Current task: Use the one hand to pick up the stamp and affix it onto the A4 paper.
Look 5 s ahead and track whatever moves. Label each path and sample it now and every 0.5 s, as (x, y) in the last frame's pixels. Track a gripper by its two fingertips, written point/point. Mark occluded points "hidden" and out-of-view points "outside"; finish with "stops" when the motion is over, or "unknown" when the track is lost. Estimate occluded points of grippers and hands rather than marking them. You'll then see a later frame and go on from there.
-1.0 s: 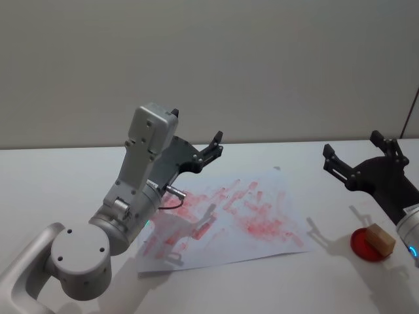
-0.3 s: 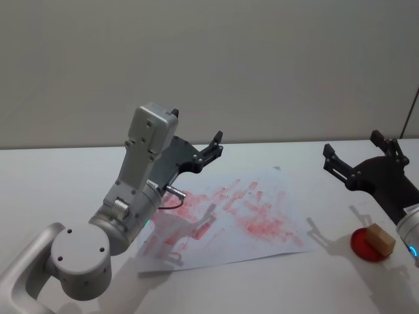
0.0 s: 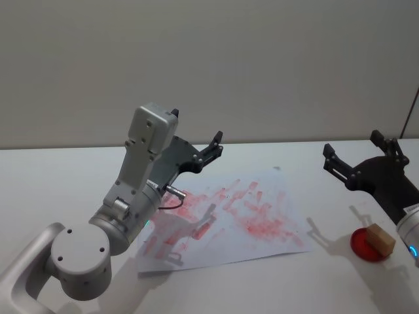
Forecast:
wooden stamp: (380, 240) (380, 240) (380, 240) (380, 240) (380, 240) (380, 240) (380, 240) (379, 240) (371, 229) (354, 202) (314, 190)
robot's right gripper: (327, 150)/(371, 136) (327, 151)/(371, 137) (339, 176)/(385, 165) (362, 213)/(409, 203) (368, 234)/(415, 224) (360, 242)/(404, 231) (357, 242)/(394, 232) (365, 239)/(383, 234) (369, 234)/(379, 231) (349, 202)/(359, 198) (306, 187)/(314, 182)

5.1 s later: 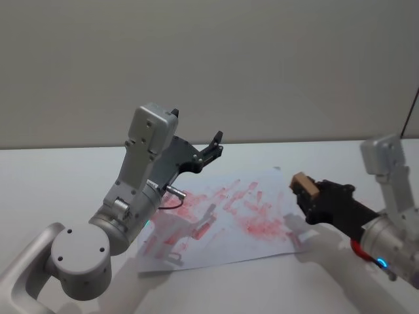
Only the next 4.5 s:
wooden stamp: (304, 188) (278, 209) (273, 215) (272, 213) (288, 177) (326, 169) (367, 203) (376, 220) (376, 229) (373, 234)
robot's right gripper: (296, 188)/(304, 184) (271, 209)/(278, 204) (264, 223)/(270, 218) (260, 220)/(267, 215) (269, 174)/(277, 169) (317, 170)/(326, 167) (358, 202)/(368, 200) (367, 219)/(377, 216) (368, 229)/(377, 227) (361, 229)/(375, 224)

